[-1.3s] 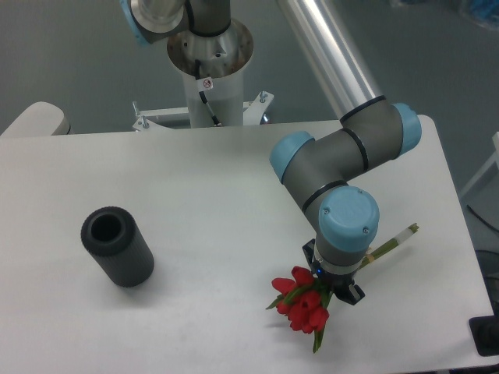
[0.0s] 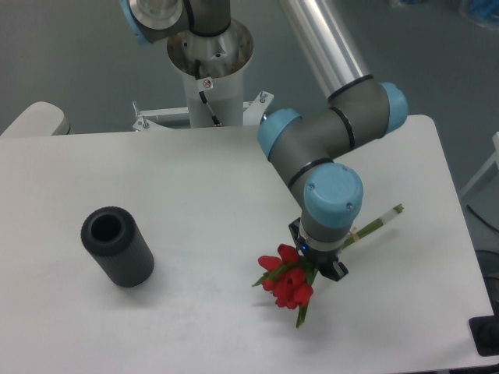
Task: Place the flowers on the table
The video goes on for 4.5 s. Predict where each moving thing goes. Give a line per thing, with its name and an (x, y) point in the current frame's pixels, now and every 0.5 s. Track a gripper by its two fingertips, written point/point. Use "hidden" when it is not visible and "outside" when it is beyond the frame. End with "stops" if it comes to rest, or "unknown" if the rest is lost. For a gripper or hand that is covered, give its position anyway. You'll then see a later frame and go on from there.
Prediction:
bouquet of red tulips: (315, 263) (294, 239) (279, 231) (268, 236) (265, 236) stops
gripper: (315, 266)/(314, 266) (291, 236)/(290, 235) (275, 232)/(273, 229) (286, 246)/(264, 211) (313, 267)/(288, 231) (343, 295)/(315, 258) (353, 313)/(325, 275) stops

